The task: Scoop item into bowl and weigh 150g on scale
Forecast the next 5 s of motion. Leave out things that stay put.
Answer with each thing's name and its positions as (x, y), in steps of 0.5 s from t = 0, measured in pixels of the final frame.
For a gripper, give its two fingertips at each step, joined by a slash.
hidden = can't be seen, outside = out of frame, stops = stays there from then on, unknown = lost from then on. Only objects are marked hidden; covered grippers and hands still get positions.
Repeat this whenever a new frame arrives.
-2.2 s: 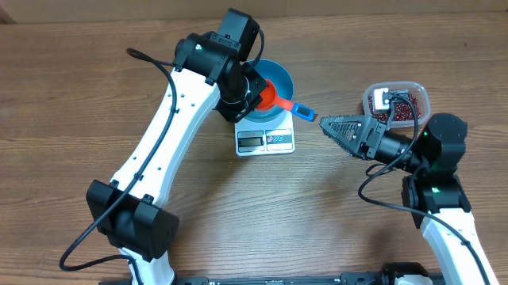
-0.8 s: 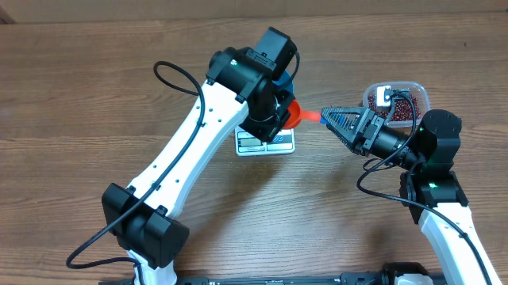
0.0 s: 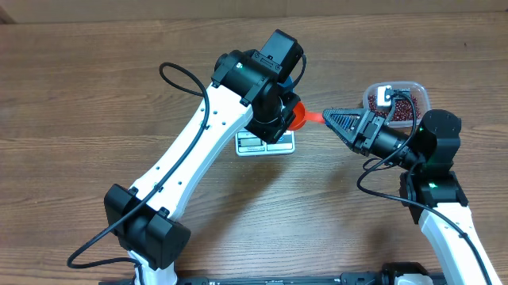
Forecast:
orange measuring scoop with blue handle: (311, 117) (311, 116) (312, 116) (312, 116) (312, 116) (317, 118) (328, 126) (342, 132) (363, 135) (370, 139) (371, 144)
robot's left gripper: (285, 128)/(285, 128) (285, 128)/(285, 128) (285, 128)/(286, 128) (281, 136)/(292, 121) (269, 149)/(297, 114) (241, 137)/(282, 109) (232, 121)/(279, 120) (224, 116)/(272, 116) (240, 107)/(240, 107) (265, 136)/(265, 136) (266, 152)/(266, 152)
robot's right gripper: (326, 112)/(329, 117) (324, 113)/(327, 117) (326, 114)/(326, 115) (326, 115)/(326, 115) (326, 116)/(326, 116) (332, 119)/(332, 119) (333, 130)/(333, 130) (361, 132)/(361, 132) (375, 134)/(375, 135) (382, 138)/(382, 138) (382, 142)/(382, 142)

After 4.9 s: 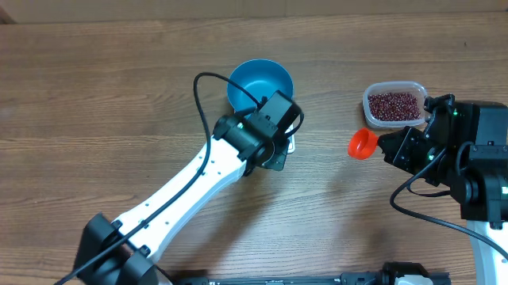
robot's left gripper: (267, 152)/(267, 152) (261, 146)/(261, 146) (276, 144)/(276, 144) (284, 141)/(284, 141) (278, 136)/(279, 136) (274, 136)/(274, 136) (274, 136)/(274, 136) (275, 136)/(275, 136) (272, 137)/(273, 137) stops

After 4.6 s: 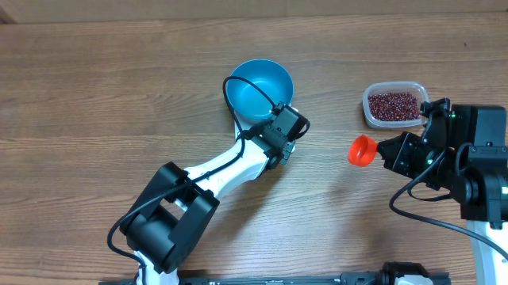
robot's left gripper: (271, 139)/(271, 139) (270, 138)/(271, 138) (271, 138)/(271, 138) (271, 138)/(271, 138) (270, 137)/(270, 138) (270, 137)/(271, 137) (269, 136)/(269, 136) (268, 136)/(268, 136) (270, 137)/(270, 137) (239, 132)/(278, 151) (219, 144)/(262, 161)

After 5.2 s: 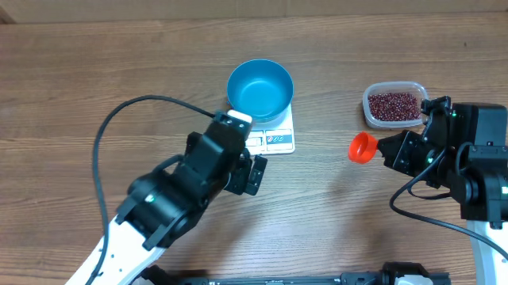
orange measuring scoop with blue handle: (371, 146) (372, 146) (372, 145) (372, 145) (372, 145) (372, 145) (372, 145) (373, 144) (374, 141) (391, 127) hidden
robot's left gripper: (215, 143)/(259, 158) (213, 144)/(258, 157) (216, 144)/(260, 157) (217, 144)/(261, 157) (205, 151)/(249, 173) (203, 151)/(248, 172) (205, 150)/(249, 171) (209, 149)/(253, 170) stops
robot's right gripper: (382, 145)/(382, 145) (382, 144)/(382, 144) (382, 143)/(382, 143) (382, 142)/(382, 142) (382, 142)/(382, 142) (382, 143)/(382, 143) (382, 143)/(382, 143) (382, 143)/(382, 143) (384, 140)/(384, 140) (397, 122)/(397, 122) (409, 98)/(409, 98)

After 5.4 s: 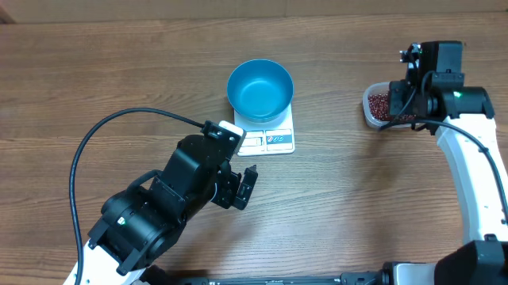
robot's right gripper: (402, 95)/(402, 95) (407, 94)/(407, 94) (421, 94)/(421, 94) (412, 102)/(412, 102) (402, 104)/(403, 104) (399, 104)/(399, 104) (391, 106)/(391, 106) (399, 107)/(399, 107) (401, 105)/(401, 105) (405, 106)/(405, 106) (412, 107)/(412, 107)

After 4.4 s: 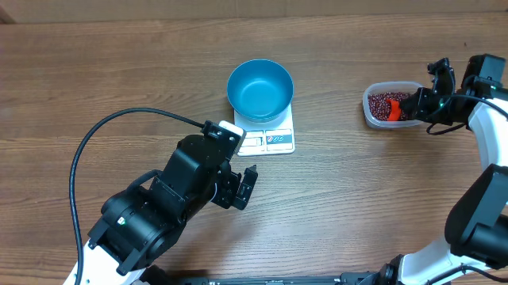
orange measuring scoop with blue handle: (402, 108) (404, 107) (405, 109) (409, 111) (413, 112) (413, 111) (410, 109) (408, 105) (406, 102) (397, 100) (369, 98)
robot's right gripper: (404, 106)/(404, 106) (410, 106)/(410, 106) (413, 112)/(413, 112) (409, 110)/(409, 110) (421, 115)/(421, 115) (425, 114)/(425, 114) (424, 111)/(424, 111) (423, 109)/(423, 109) (422, 105)/(422, 105) (420, 104)/(420, 104) (381, 98)/(381, 98)

